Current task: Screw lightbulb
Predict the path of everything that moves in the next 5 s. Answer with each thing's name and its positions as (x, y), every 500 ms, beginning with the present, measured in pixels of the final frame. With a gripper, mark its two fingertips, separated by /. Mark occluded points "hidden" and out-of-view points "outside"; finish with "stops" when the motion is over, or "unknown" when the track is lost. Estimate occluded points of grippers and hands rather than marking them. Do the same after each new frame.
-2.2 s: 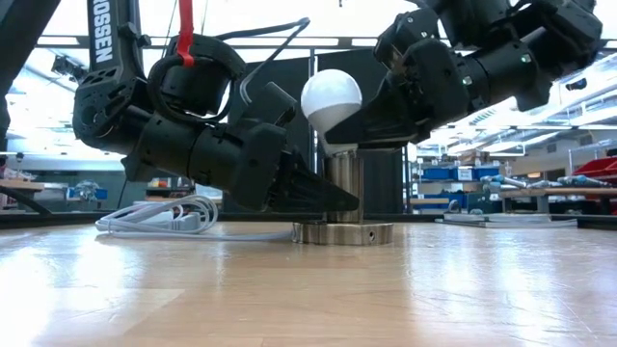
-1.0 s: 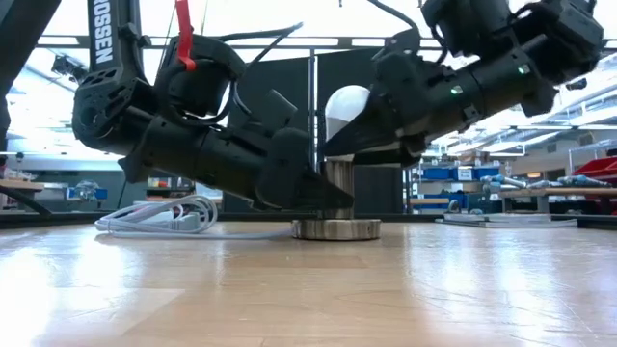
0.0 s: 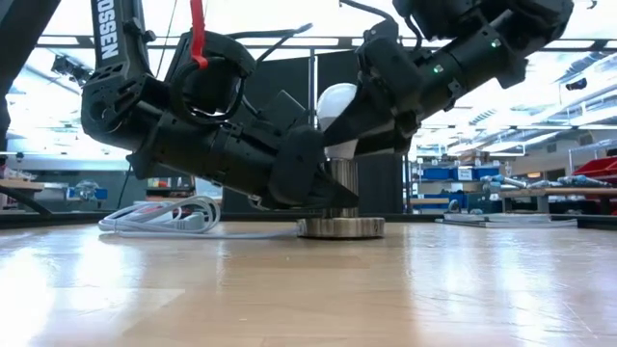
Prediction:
white light bulb: (341, 122) (338, 126) (337, 126) (338, 127) (339, 128) (339, 127) (339, 126) (369, 134) hidden hidden hidden
metal lamp socket base: (340, 205) (340, 205) (340, 205) (340, 205) (340, 205) (340, 205) (342, 205) (367, 206) (373, 206) (378, 206) (381, 206)
coiled white power cord: (169, 219) (169, 219) (169, 219) (169, 219) (169, 219) (169, 219) (169, 219) (181, 219) (186, 219) stops
robot's left gripper: (342, 201)/(357, 198) (342, 200)/(357, 198) (342, 201)/(357, 199) (342, 202)/(357, 200) (343, 202)/(357, 200) (343, 202)/(357, 201) (344, 202)/(358, 200) (363, 205)/(381, 204) (374, 204)/(394, 202) (372, 211)/(394, 208) (372, 196)/(407, 187)
robot's right gripper: (323, 143)/(331, 155) (322, 147)/(329, 158) (323, 148)/(330, 158) (330, 156)/(336, 165) (332, 158)/(339, 167) (342, 157)/(344, 167) (387, 189)/(385, 197) (389, 160)/(387, 173) (392, 168)/(389, 174) (397, 159)/(396, 169) (401, 127)/(402, 143)

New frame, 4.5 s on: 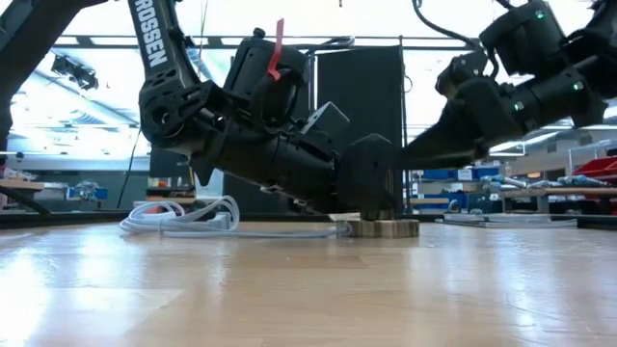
white light bulb: hidden hidden (343, 209) (352, 209) (366, 208) (351, 209) (338, 209) (351, 208) (379, 208) (393, 208) (402, 208)
robot's left gripper: (372, 211)/(394, 208) (372, 196)/(407, 187) (333, 170)/(360, 165) (313, 192)/(337, 188) (331, 198)/(354, 193) (339, 188)/(361, 184) (321, 213)/(346, 209) (321, 206)/(345, 201) (333, 215)/(356, 210) (370, 199)/(386, 205) (380, 212)/(395, 224)
robot's right gripper: (397, 159)/(396, 169) (401, 127)/(402, 143) (398, 139)/(411, 149) (388, 194)/(410, 194) (379, 213)/(402, 212) (371, 218)/(392, 217) (377, 208)/(398, 207) (370, 203)/(391, 203) (391, 206)/(411, 205) (410, 210)/(425, 206) (416, 183)/(431, 183)

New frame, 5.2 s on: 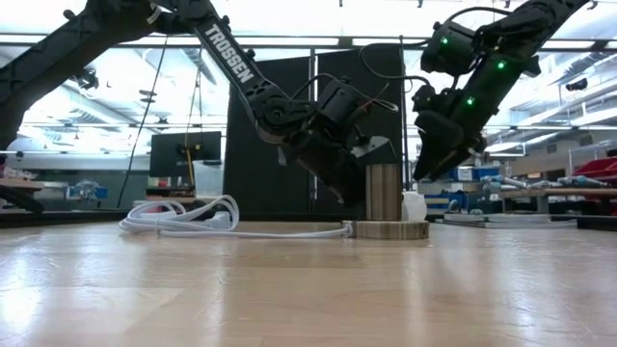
white light bulb: (406, 208) (410, 183) (415, 146) (431, 119) (409, 82) (393, 76) (401, 98) (398, 111) (393, 126) (389, 127) (384, 129)
robot's left gripper: (384, 211)/(399, 222) (388, 214)/(398, 220) (398, 155)/(410, 157) (414, 133)/(428, 132) (392, 102)/(407, 96) (381, 97)/(395, 88) (390, 117)/(406, 111) (392, 131)/(407, 126) (387, 149)/(403, 144) (389, 153)/(404, 149) (382, 162)/(404, 159)
robot's right gripper: (416, 178)/(431, 179) (418, 173)/(433, 173) (425, 113)/(442, 120) (436, 46)/(445, 68) (457, 71)/(467, 98) (425, 125)/(442, 149) (411, 125)/(430, 149) (409, 134)/(428, 155) (409, 141)/(428, 160) (407, 144)/(426, 162) (405, 142)/(422, 160)

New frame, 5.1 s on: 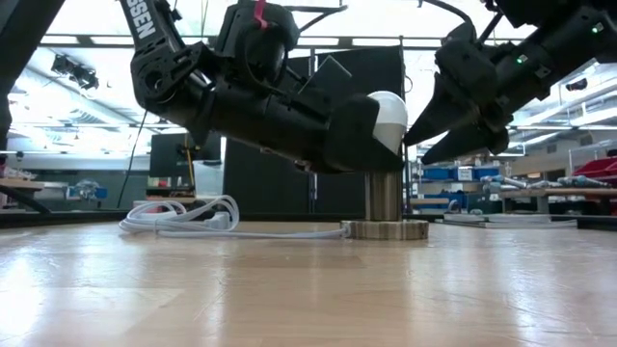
robot's left gripper: (380, 163)/(403, 161) (381, 165)/(403, 162) (376, 180)/(396, 181) (373, 191)/(392, 193) stops
robot's right gripper: (406, 143)/(422, 161) (412, 143)/(427, 160) (416, 142)/(427, 160) (413, 139)/(424, 158) (420, 155)/(433, 169) (397, 184)/(414, 186) (410, 184)/(421, 182) (411, 147)/(407, 165) (382, 150)/(382, 163) (369, 158)/(369, 165) (367, 147)/(367, 154)

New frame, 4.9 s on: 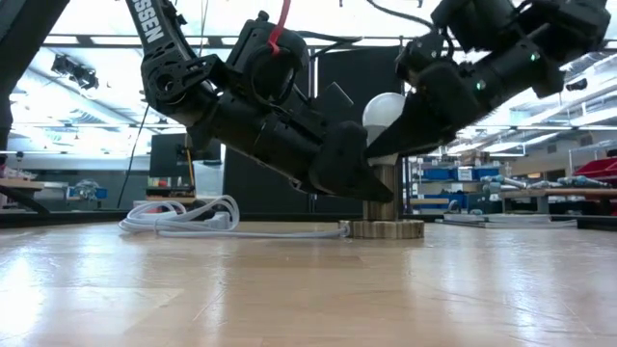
white light bulb: (386, 130) (383, 127) (376, 129) (370, 131) (363, 133) (369, 131) (373, 129) stops
metal lamp socket base: (381, 206) (381, 206) (377, 206) (372, 206) (368, 205) (371, 204) (375, 204) (380, 205) (385, 206) stops
robot's left gripper: (376, 193)/(391, 193) (376, 193)/(391, 193) (376, 192)/(391, 192) (369, 190)/(387, 187) (360, 192)/(379, 190) (361, 191)/(380, 190) (369, 192)/(387, 189) (376, 196)/(392, 194) (382, 198)/(396, 195) stops
robot's right gripper: (366, 156)/(366, 162) (370, 152)/(369, 157) (368, 161)/(367, 165) (360, 159)/(364, 162) (351, 169)/(357, 173) (355, 170)/(361, 175) (378, 163)/(368, 168) (390, 160)/(371, 168) (395, 157)/(374, 161) (387, 142)/(366, 150) (390, 149)/(376, 163)

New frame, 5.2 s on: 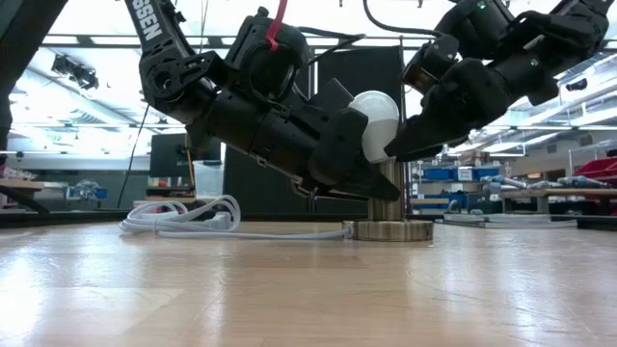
robot's right gripper: (388, 151)/(377, 163) (377, 136)/(370, 148) (361, 146)/(356, 158) (359, 145)/(356, 157) (360, 144)/(358, 156) (361, 143)/(361, 155) (361, 143)/(361, 154) (361, 143)/(362, 154) (361, 143)/(362, 154) (350, 142)/(354, 151) (350, 145)/(353, 151)

